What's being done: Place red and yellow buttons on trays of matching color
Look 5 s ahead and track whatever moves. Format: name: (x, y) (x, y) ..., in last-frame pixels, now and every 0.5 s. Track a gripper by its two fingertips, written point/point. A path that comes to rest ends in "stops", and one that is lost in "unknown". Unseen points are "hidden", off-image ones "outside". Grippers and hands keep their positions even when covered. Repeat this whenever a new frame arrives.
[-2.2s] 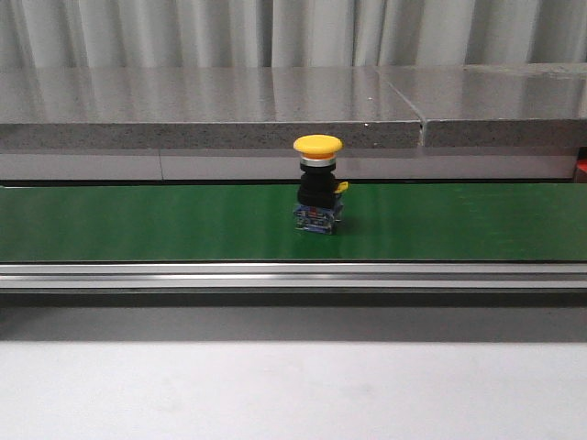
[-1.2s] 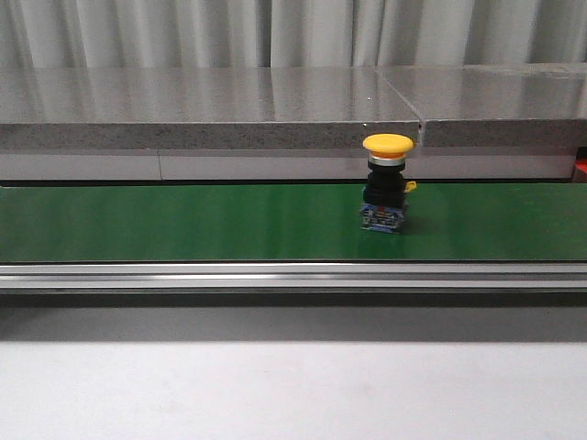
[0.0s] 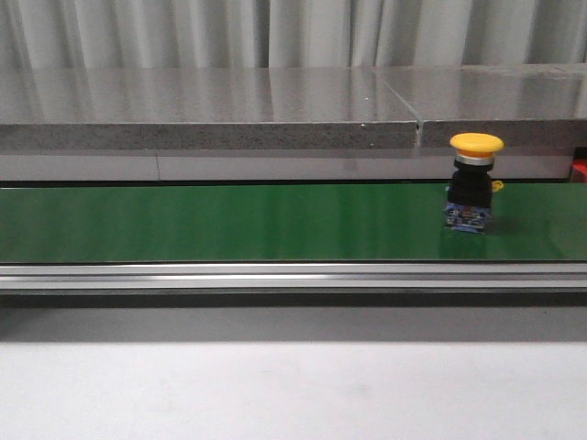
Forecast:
yellow push button: (472, 183) (507, 183) (542, 183) (577, 183) (583, 184) hidden hidden hidden hidden hidden hidden
robot's right gripper: outside outside outside (560, 166)/outside (569, 171)/outside outside outside outside outside outside outside

